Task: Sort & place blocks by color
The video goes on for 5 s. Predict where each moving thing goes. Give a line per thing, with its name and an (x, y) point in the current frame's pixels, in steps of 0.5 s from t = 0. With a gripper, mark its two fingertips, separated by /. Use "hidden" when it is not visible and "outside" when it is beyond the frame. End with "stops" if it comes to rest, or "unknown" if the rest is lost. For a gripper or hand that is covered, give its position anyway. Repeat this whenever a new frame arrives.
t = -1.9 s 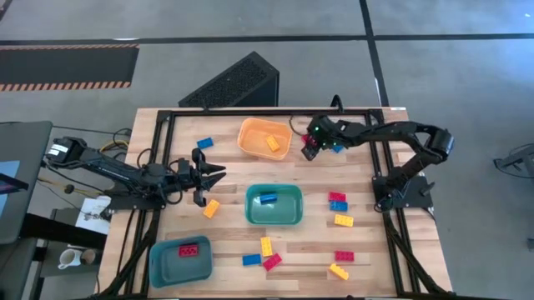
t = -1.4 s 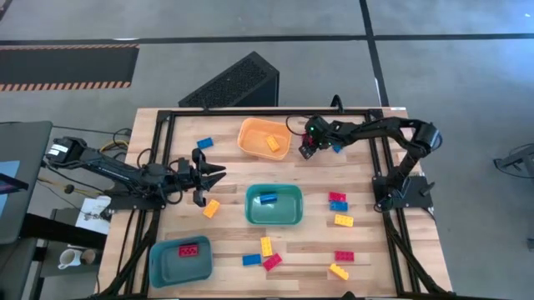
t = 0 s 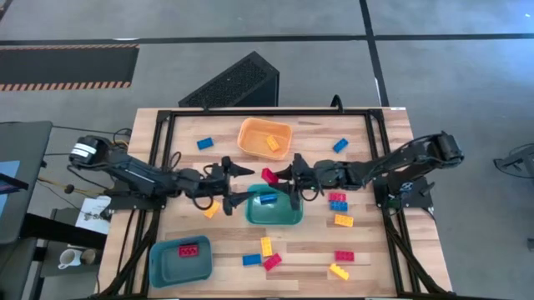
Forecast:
red brick: (270, 177) (268, 182) (266, 188) (264, 191) (264, 190) (264, 187) (221, 210) (198, 238) (201, 248) (202, 253) (202, 253)
robot's left gripper: (255, 172)/(257, 191) (261, 171)/(263, 189) (262, 176)/(261, 195) (267, 182)/(266, 202) (266, 178)/(267, 194) (265, 182)/(266, 188) (224, 197)/(224, 203) (201, 238)/(200, 245) (203, 243)/(199, 258) (218, 220)/(214, 235) (226, 204)/(223, 215)
robot's right gripper: (268, 184)/(270, 177) (265, 192)/(266, 184) (264, 199)/(264, 191) (264, 199)/(264, 191) (264, 199)/(264, 191) (264, 199)/(265, 187) (267, 208)/(268, 196) (266, 206)/(266, 194) stops

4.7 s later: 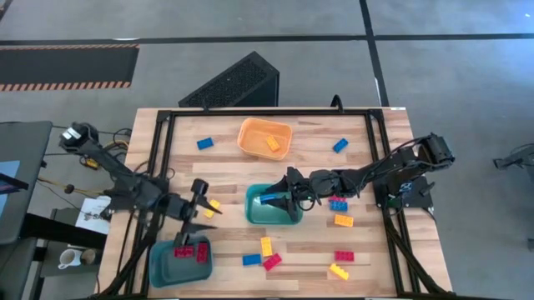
robot's left gripper: (222, 215)/(218, 228) (226, 204)/(223, 214) (223, 198)/(221, 209) (229, 205)/(227, 215) (229, 209)/(228, 217) (230, 208)/(228, 217) (230, 209)/(228, 217) (230, 210)/(227, 218) (229, 185)/(229, 194) (222, 164)/(223, 173) (227, 170)/(229, 180)
robot's right gripper: (265, 202)/(266, 190) (266, 202)/(266, 190) (266, 203)/(267, 191) (266, 203)/(267, 191) (266, 203)/(266, 191) (266, 203)/(267, 191) (266, 203)/(267, 191) (266, 203)/(267, 191) (266, 203)/(267, 191) (293, 167)/(299, 158) (321, 169)/(329, 160)

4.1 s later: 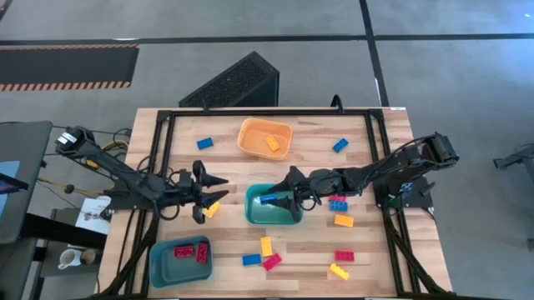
blue brick: (340, 146) hidden hidden hidden hidden hidden (342, 152) (325, 163) (307, 175) (292, 187) (279, 198)
robot's left gripper: (228, 182)/(229, 190) (223, 164)/(224, 173) (227, 170)/(229, 179) (228, 171)/(229, 180) stops
robot's right gripper: (269, 201)/(270, 189) (301, 159)/(309, 151) (325, 170)/(333, 161) (335, 146)/(346, 142) (337, 139)/(348, 139) (334, 143)/(346, 144) (335, 152)/(346, 150) (334, 154)/(339, 152) (302, 171)/(304, 167) (291, 196)/(294, 188) (304, 209)/(307, 194)

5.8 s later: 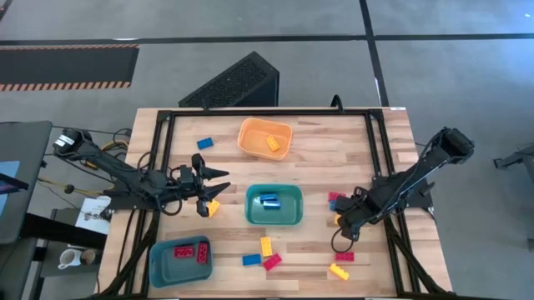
yellow brick: (344, 221) (343, 220) (341, 219) (336, 217) (329, 216) (327, 216) (327, 216) (322, 214) (311, 198) (283, 145) (264, 147)
robot's right gripper: (345, 225)/(350, 210) (343, 226)/(348, 212) (343, 224)/(346, 215) (329, 228)/(331, 222) (326, 223)/(328, 216) (325, 222)/(328, 216) (325, 222)/(328, 216) (325, 223)/(327, 216) (305, 208)/(307, 200) (280, 146)/(284, 139) (273, 143)/(279, 133)

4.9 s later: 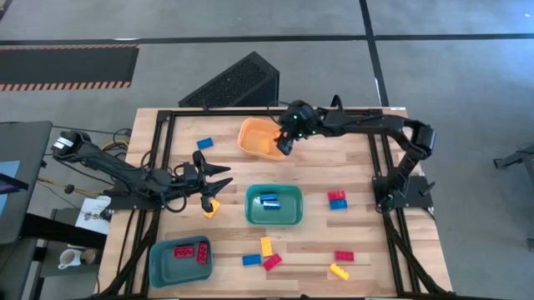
robot's right gripper: (274, 140)/(280, 131) (272, 162)/(275, 149) (282, 175)/(285, 161) (281, 178)/(284, 165) (282, 187)/(284, 172) (286, 206)/(287, 190) (287, 211)/(287, 194) (287, 209)/(287, 192) (287, 208)/(287, 191) (287, 208)/(287, 191) (285, 199)/(286, 183)

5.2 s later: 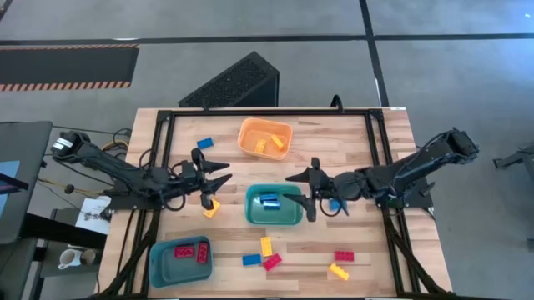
robot's left gripper: (230, 165)/(232, 174) (230, 164)/(233, 172) (230, 164)/(233, 172) (231, 164)/(233, 173) (230, 163)/(233, 171) (231, 163)/(234, 171) (234, 179)/(236, 186) (225, 177)/(229, 190) (216, 164)/(221, 177) (213, 182)/(218, 193) (207, 161)/(212, 172)
robot's right gripper: (283, 195)/(286, 179) (283, 190)/(287, 175) (284, 191)/(287, 175) (284, 191)/(287, 175) (284, 194)/(287, 179) (285, 197)/(288, 182) (285, 197)/(288, 182) (287, 204)/(290, 188) (290, 205)/(293, 190) (288, 211)/(291, 196) (284, 208)/(288, 192)

